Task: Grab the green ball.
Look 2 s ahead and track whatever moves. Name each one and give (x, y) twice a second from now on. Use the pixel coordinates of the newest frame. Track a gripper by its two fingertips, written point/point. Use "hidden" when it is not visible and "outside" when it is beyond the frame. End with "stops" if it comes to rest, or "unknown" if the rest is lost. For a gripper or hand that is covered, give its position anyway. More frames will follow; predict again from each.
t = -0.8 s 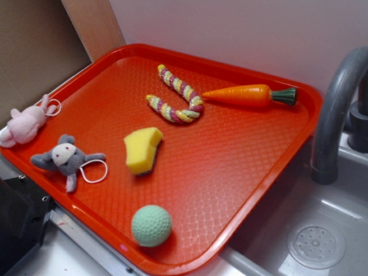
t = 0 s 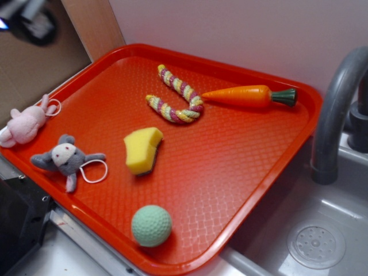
robot's right gripper: (13, 25)/(42, 37) (126, 84)/(151, 117) (152, 125)/(138, 167) (173, 169)/(141, 215) (184, 209)/(147, 250)

